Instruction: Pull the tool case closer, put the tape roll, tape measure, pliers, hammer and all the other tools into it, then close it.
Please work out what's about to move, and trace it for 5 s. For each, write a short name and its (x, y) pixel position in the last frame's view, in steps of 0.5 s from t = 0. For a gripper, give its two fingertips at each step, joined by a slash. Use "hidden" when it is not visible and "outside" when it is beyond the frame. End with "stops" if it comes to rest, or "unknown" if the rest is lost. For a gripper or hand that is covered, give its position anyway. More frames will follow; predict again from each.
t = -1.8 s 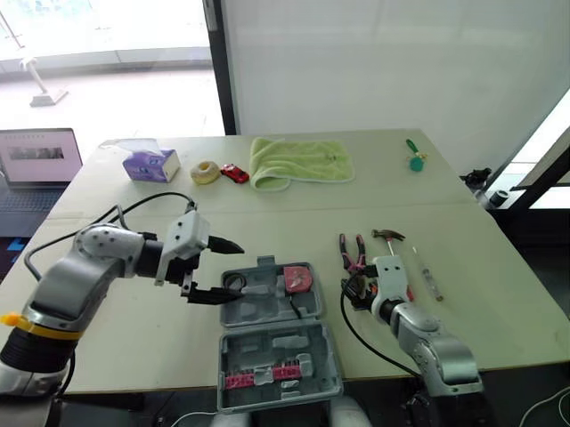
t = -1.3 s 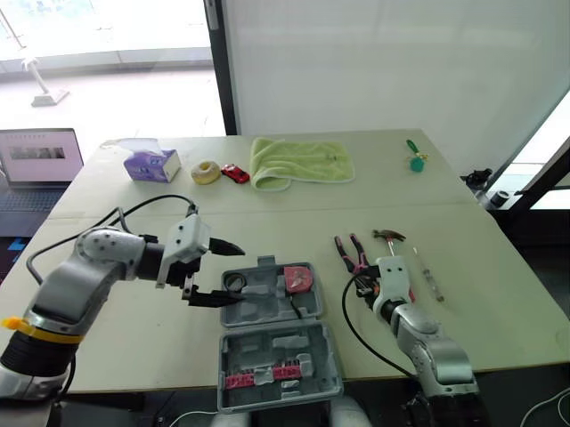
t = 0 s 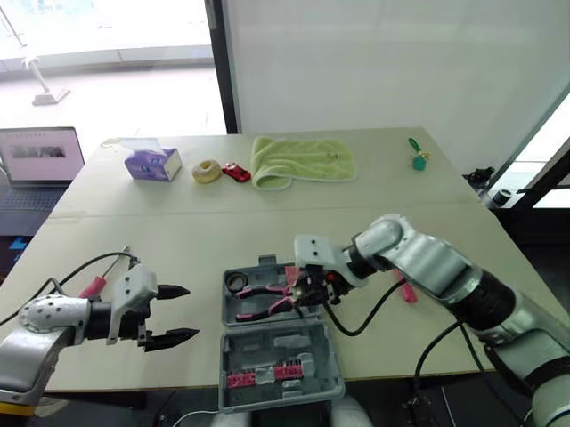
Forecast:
pink and black pliers: (272, 301) (262, 302) (257, 304) (255, 307) (255, 308) (255, 309) (255, 310) (257, 309) (262, 308) (265, 297) (267, 280)
grey tool case: (277, 337) (277, 337) (275, 338) (273, 338) (272, 339) (271, 340) (271, 341) (273, 340) (277, 337) (278, 324) (277, 305)
left gripper: (191, 292)/(199, 331) (174, 285)/(185, 324) (173, 287)/(185, 326) (180, 289)/(191, 329) (185, 286)/(195, 326) (187, 281)/(197, 320) (188, 300)/(194, 322) (206, 333)/(206, 338) (226, 333)/(224, 337) (232, 315)/(229, 320) (235, 295)/(231, 299)
right gripper: (289, 300)/(290, 292) (279, 302)/(280, 294) (274, 303)/(275, 296) (265, 303)/(264, 273) (261, 295)/(258, 265) (259, 282)/(254, 267) (293, 286)/(290, 282) (325, 312)/(325, 309) (320, 321)/(321, 317) (318, 311)/(319, 308) (316, 295)/(317, 292)

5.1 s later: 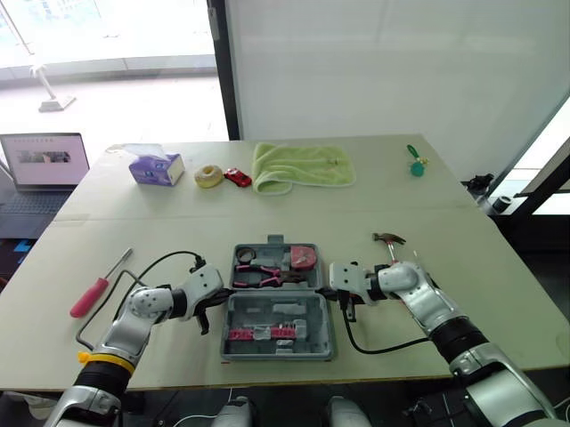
clear tester screwdriver: (429, 278) (429, 278) (427, 278) hidden (430, 278) (430, 278) (434, 279) (433, 279) (430, 278) (431, 277) (427, 265)
left gripper: (236, 291)/(232, 295) (236, 291)/(232, 295) (232, 292)/(228, 297) (151, 277)/(169, 292) (72, 290)/(106, 303) (52, 299)/(88, 311) (143, 257)/(163, 282) (243, 231)/(250, 266) (267, 229)/(275, 266) (257, 225)/(271, 262) (249, 225)/(265, 260)
right gripper: (315, 292)/(317, 289) (315, 292)/(317, 289) (313, 291)/(314, 288) (366, 278)/(375, 262) (437, 284)/(463, 270) (454, 288)/(489, 275) (442, 301)/(475, 290) (443, 310)/(475, 304) (430, 285)/(460, 281) (423, 272)/(440, 268) (421, 265)/(428, 262)

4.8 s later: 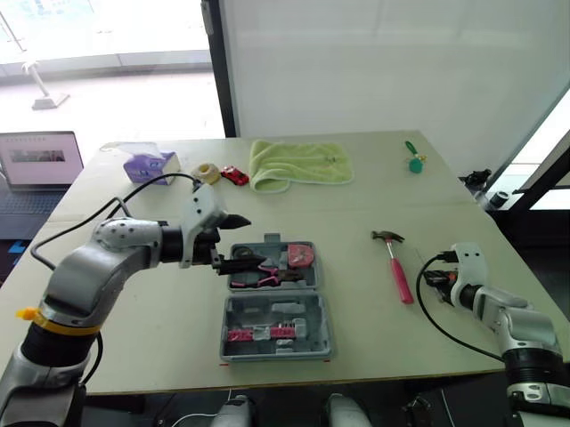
clear tester screwdriver: (431, 277) (422, 248) (372, 281) (362, 295) (359, 294) (357, 293) (355, 290) (347, 285) (358, 298) (367, 296) (365, 295)
left gripper: (251, 223)/(267, 259) (247, 228)/(262, 262) (246, 231)/(260, 267) (246, 236)/(260, 272) (243, 243)/(258, 278) (240, 249)/(255, 284) (234, 250)/(251, 286) (237, 248)/(254, 284) (246, 245)/(261, 282) (250, 242)/(264, 280) (253, 239)/(268, 279)
right gripper: (425, 275)/(432, 272) (415, 250)/(422, 246) (364, 280)/(371, 276) (356, 273)/(371, 256) (350, 266)/(374, 252) (342, 279)/(372, 283) (353, 285)/(359, 286) (342, 285)/(348, 286) (349, 297)/(356, 292) (350, 295)/(371, 285) (353, 296)/(376, 286)

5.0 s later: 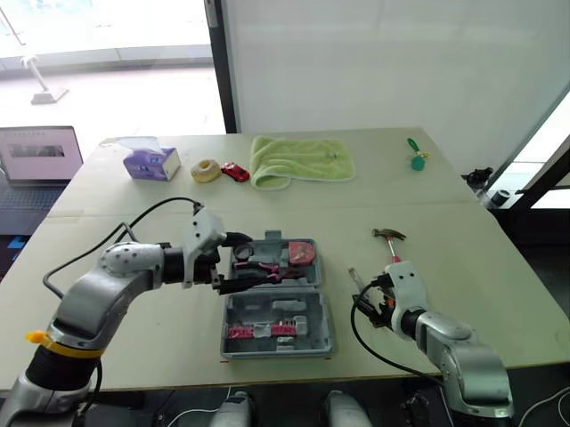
clear tester screwdriver: (365, 295) (365, 295) (363, 294) (366, 295) (366, 296) (358, 289) (312, 264) (284, 292) (270, 298) (261, 298) (257, 296)
left gripper: (253, 239)/(268, 279) (256, 241)/(266, 281) (254, 241)/(263, 282) (253, 245)/(263, 284) (252, 246)/(262, 285) (246, 250)/(259, 287) (216, 270)/(230, 305) (184, 306)/(206, 337) (180, 307)/(203, 338) stops
right gripper: (353, 296)/(376, 286) (350, 298)/(374, 288) (361, 297)/(368, 293) (361, 298)/(370, 292) (352, 297)/(372, 288) (354, 290)/(360, 285) (311, 267)/(313, 262) (282, 294)/(283, 289) (267, 301)/(268, 296) (259, 301)/(260, 296) (254, 298)/(255, 293)

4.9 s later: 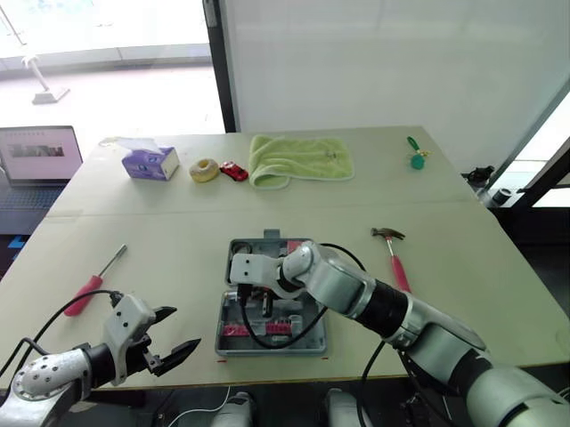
clear tester screwdriver: (256, 295) (258, 297) (259, 297) (259, 296) (261, 296) (262, 296) (264, 295) (264, 295) (269, 295) (266, 296) (261, 296)
pink-handled hammer: (395, 263) (395, 263) (395, 263) (395, 263) (397, 264) (399, 265) (400, 266) (400, 266) (408, 270) (405, 268) (398, 265)
left gripper: (177, 309)/(201, 339) (180, 308)/(204, 338) (182, 306)/(205, 335) (184, 302)/(206, 332) (149, 297)/(177, 321) (105, 291)/(139, 308) (63, 290)/(103, 300) (25, 309)/(71, 312) (121, 263)/(147, 289) (196, 234)/(208, 270) (258, 213)/(258, 254)
right gripper: (254, 298)/(255, 293) (254, 300)/(255, 294) (253, 298)/(254, 292) (251, 294)/(252, 288) (287, 289)/(296, 280) (334, 285)/(352, 271) (381, 284)/(409, 267) (433, 299)/(468, 287) (373, 272)/(395, 244) (367, 266)/(390, 247) (381, 269)/(411, 265)

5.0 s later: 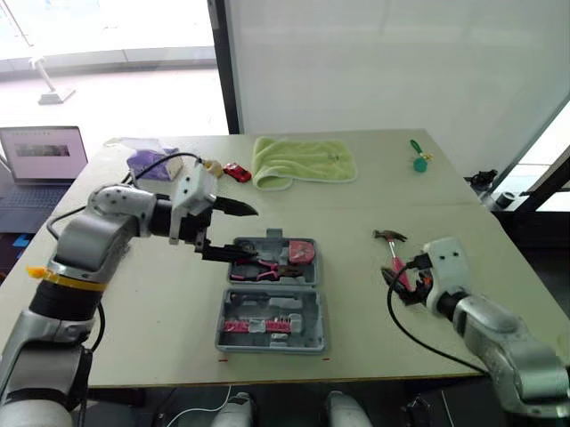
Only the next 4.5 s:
pink-handled hammer: (398, 265) (391, 278) (384, 292) (376, 306) (375, 308) (375, 309) (384, 308) (382, 304) (377, 299) (371, 294)
left gripper: (258, 213)/(258, 254) (249, 218)/(252, 258) (240, 222)/(246, 262) (242, 228)/(249, 269) (241, 228)/(249, 269) (236, 229)/(244, 271) (229, 229)/(243, 268) (230, 228)/(246, 268) (235, 227)/(249, 268) (239, 226)/(252, 269)
right gripper: (381, 269)/(411, 265) (375, 272)/(397, 268) (369, 275)/(382, 271) (362, 282)/(373, 276) (366, 269)/(386, 253) (347, 268)/(378, 269) (346, 273)/(380, 277) (356, 282)/(383, 282) (369, 292)/(385, 288) (381, 302)/(387, 294)

